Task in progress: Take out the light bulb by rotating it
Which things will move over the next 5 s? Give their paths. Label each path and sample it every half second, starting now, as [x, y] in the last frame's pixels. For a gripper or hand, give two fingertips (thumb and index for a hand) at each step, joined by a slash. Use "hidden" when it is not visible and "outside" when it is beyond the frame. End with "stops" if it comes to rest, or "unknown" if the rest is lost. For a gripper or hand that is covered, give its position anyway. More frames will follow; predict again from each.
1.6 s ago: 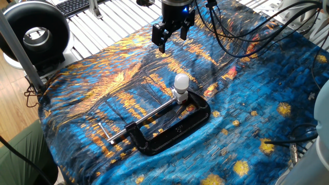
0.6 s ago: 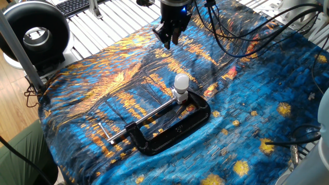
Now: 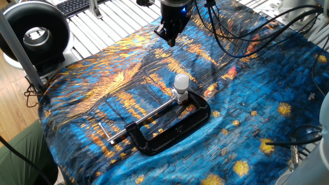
hand on the left: outside outside outside [34, 154]/[35, 142] [68, 122]/[71, 118] [81, 106]/[85, 107] [80, 103]/[84, 104] stops
hand on the right: outside outside outside [55, 151]/[72, 148] [102, 138]/[118, 135] [121, 132]/[136, 131] stops
gripper: [171, 46]/[171, 46] [172, 47]/[172, 47] [172, 48]/[172, 47] [171, 48]/[171, 48] [169, 49]/[169, 49] [167, 49]/[167, 48] [172, 51]/[175, 49] [180, 57]/[183, 55] [179, 66]/[182, 63] [176, 71]/[183, 65] [174, 72]/[182, 64]

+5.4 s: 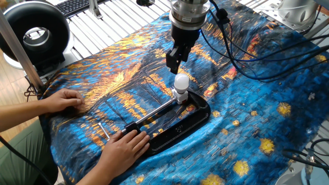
gripper: [173, 73]/[183, 62] [174, 72]/[183, 61] [179, 71]/[187, 59] [180, 74]/[188, 62] [178, 76]/[186, 65] [176, 78]/[184, 67] [174, 80]/[182, 69] [174, 80]/[182, 69] [177, 83]/[185, 72] [178, 85]/[187, 74] [176, 86]/[184, 76]

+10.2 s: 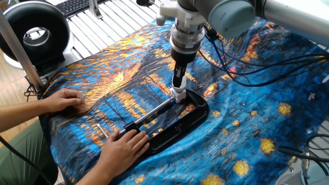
gripper: [179, 83]/[181, 77] [180, 83]/[180, 78] [180, 82]/[180, 77] [180, 82]/[180, 78] [180, 82]/[179, 77] [181, 86]/[177, 72] [180, 86]/[175, 70] [181, 84]/[179, 68] [177, 86]/[182, 73] stops

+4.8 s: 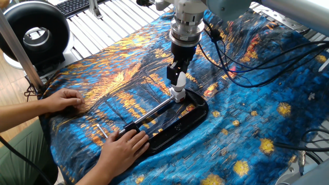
gripper: [174, 84]/[182, 74] [173, 83]/[182, 75] [175, 83]/[183, 77] [177, 82]/[183, 76] [177, 80]/[182, 75] [177, 79]/[180, 74] [178, 79]/[180, 73] [178, 79]/[179, 73] [178, 78]/[178, 72] [177, 77]/[175, 70] [176, 76]/[174, 70]

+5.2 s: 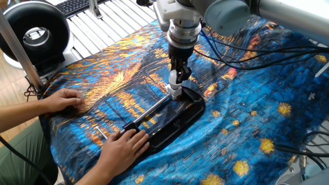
gripper: [177, 79]/[173, 67] [177, 81]/[171, 66] [179, 82]/[173, 66] [180, 84]/[177, 68] [178, 83]/[181, 68] [174, 84]/[181, 71] [172, 83]/[180, 72] [172, 83]/[180, 72] stops

